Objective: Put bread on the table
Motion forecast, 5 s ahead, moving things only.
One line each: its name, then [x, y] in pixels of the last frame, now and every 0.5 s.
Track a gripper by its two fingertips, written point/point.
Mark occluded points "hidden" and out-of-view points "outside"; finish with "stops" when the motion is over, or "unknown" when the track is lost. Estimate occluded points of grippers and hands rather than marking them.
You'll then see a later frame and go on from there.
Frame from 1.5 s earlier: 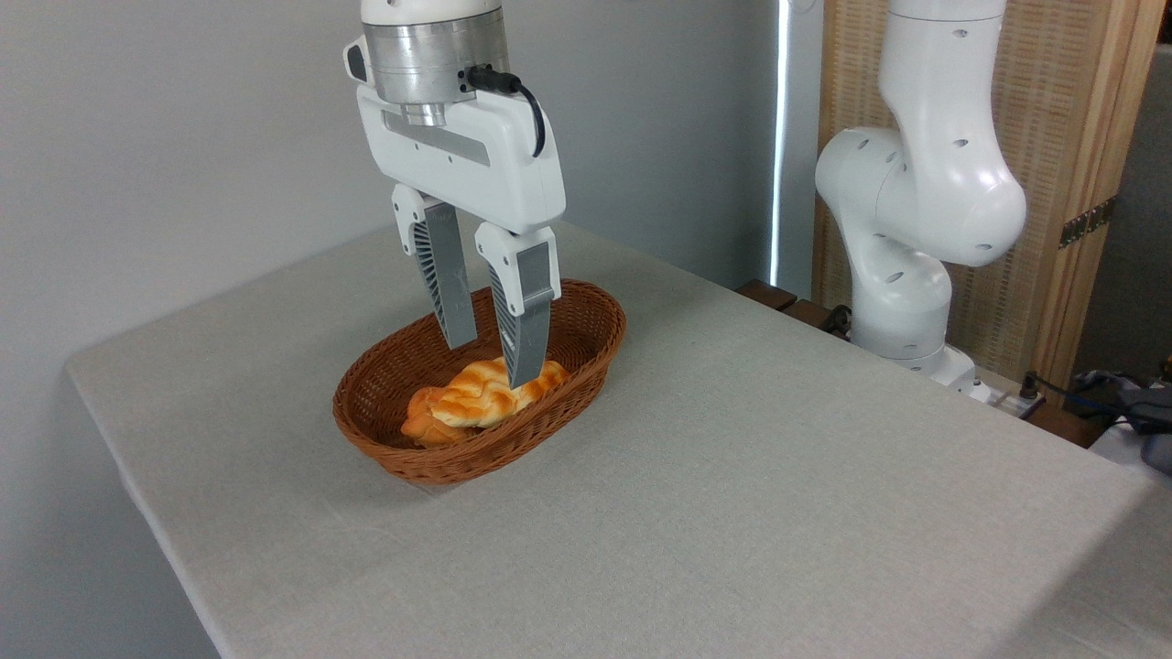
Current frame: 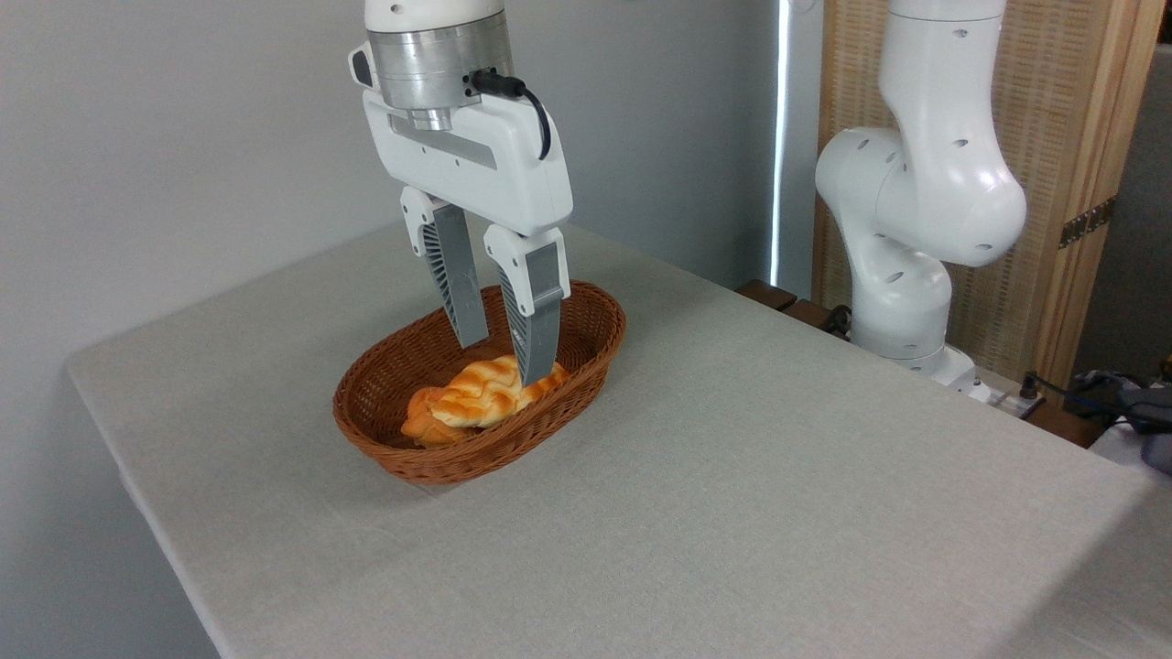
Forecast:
golden braided bread loaf: [496, 392] [496, 392] [496, 392] [496, 392] [496, 392] [496, 392] [496, 392] [496, 392] [498, 390] [497, 384] [507, 352]
robot gripper: [472, 342]/[537, 381] [472, 342]/[537, 381] [472, 342]/[537, 381] [460, 345]/[518, 381] [447, 348]/[500, 381] [442, 363]/[496, 390] [442, 377]/[494, 398] [446, 382]/[492, 401] [457, 387]/[482, 398] [461, 377]/[481, 386] [478, 328]/[497, 336]

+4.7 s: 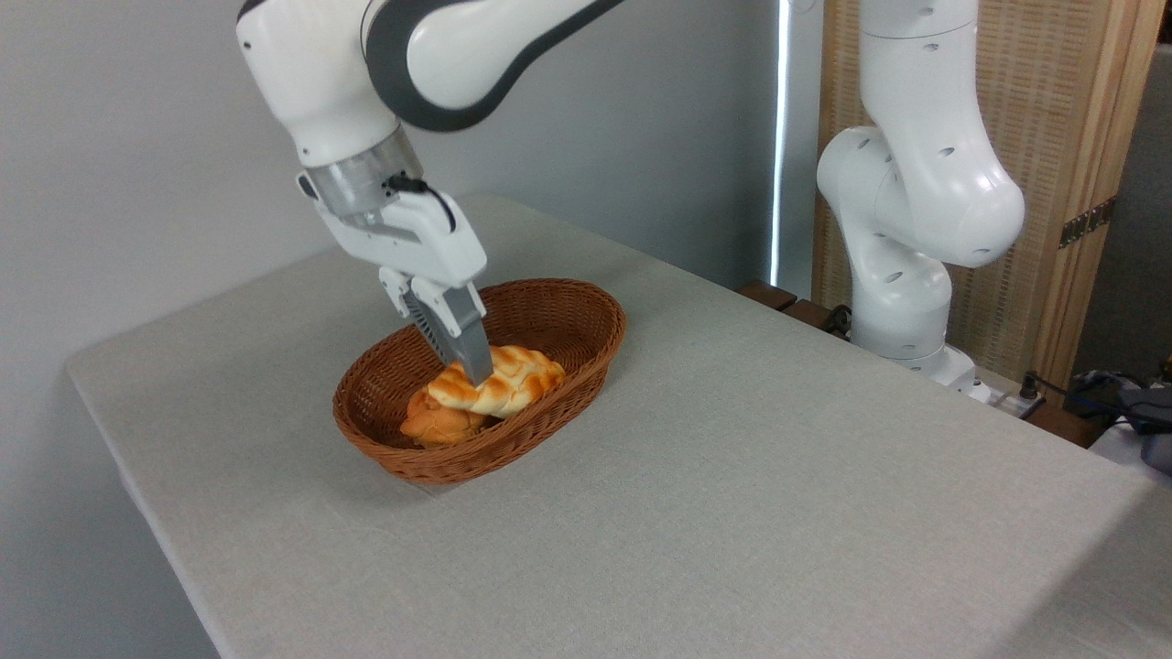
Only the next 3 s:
golden braided bread loaf: [496, 381] [515, 333] [543, 360] [571, 386] [629, 504] [707, 648] [707, 646]
robot gripper: [461, 372]/[482, 381] [489, 298]/[507, 306] [516, 326]/[535, 333] [542, 353]/[562, 361] [553, 374]/[576, 382] [520, 376]/[565, 391] [469, 370]/[538, 394]

